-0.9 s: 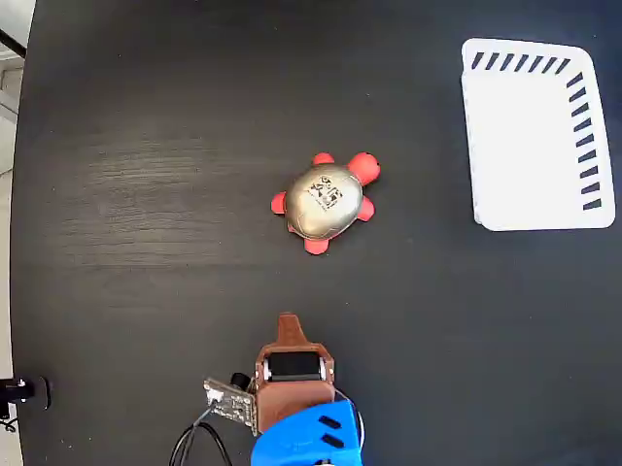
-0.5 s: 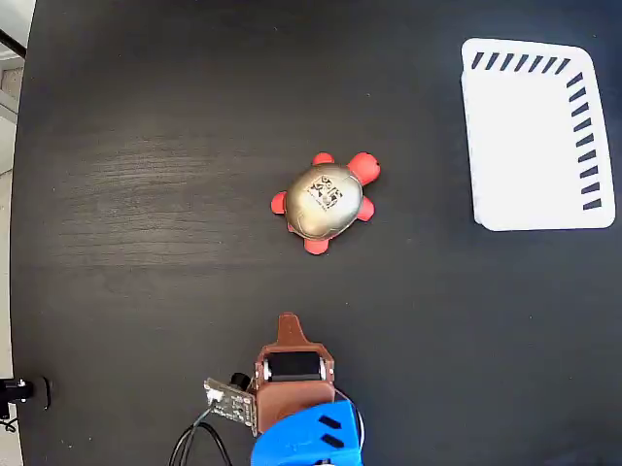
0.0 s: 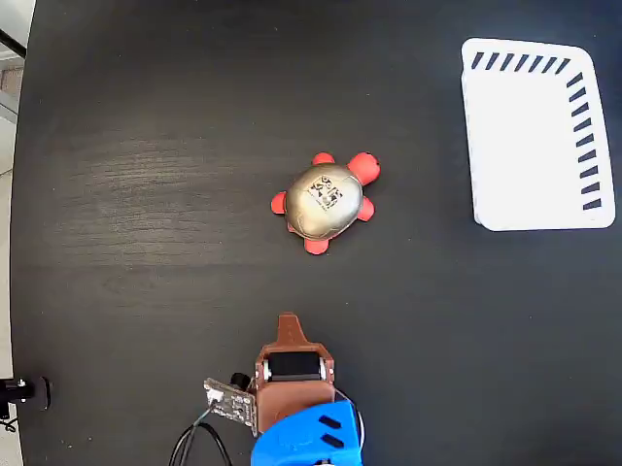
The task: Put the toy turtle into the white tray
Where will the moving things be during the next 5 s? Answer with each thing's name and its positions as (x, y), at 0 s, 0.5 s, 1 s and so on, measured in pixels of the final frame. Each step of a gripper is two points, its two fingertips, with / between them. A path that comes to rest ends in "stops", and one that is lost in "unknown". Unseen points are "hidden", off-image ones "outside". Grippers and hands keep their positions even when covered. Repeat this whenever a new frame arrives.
red toy turtle with gold shell: (325, 201) (325, 201) (325, 201) (325, 201) (325, 201) (325, 201) (325, 200) (325, 199) (330, 197) (370, 168) (475, 116)
brown gripper on blue arm: (288, 314)/(289, 319) (289, 312)/(290, 318) (307, 275)/(308, 285) (323, 237)/(326, 253) (309, 203)/(336, 248) (294, 172)/(339, 235) (296, 168)/(339, 230) (303, 170)/(338, 229) (313, 170)/(343, 225) (357, 137)/(380, 199) (481, 84)/(471, 148)

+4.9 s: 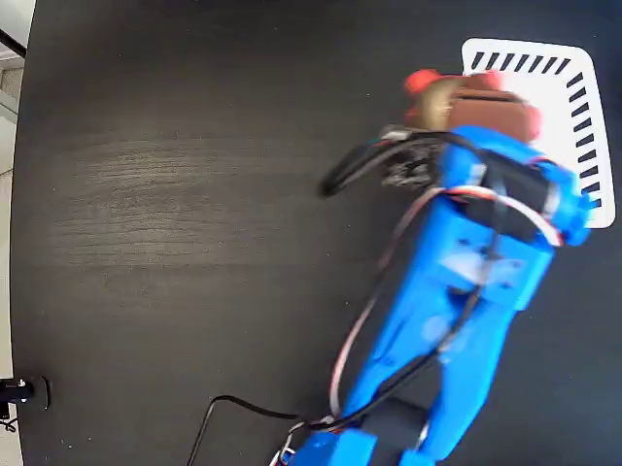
red toy turtle with gold shell: (468, 114) (517, 134) (542, 147) (534, 135) (533, 127) stops
brown gripper on blue arm: (473, 80)/(466, 147) (535, 109)/(504, 161) (567, 128)/(522, 170) (579, 105)/(519, 169) (571, 119)/(523, 166) (477, 141)/(449, 170) (354, 160)/(345, 176) (288, 197)/(289, 205) (290, 257)/(291, 264) (290, 304)/(291, 310) (287, 312)/(288, 317)

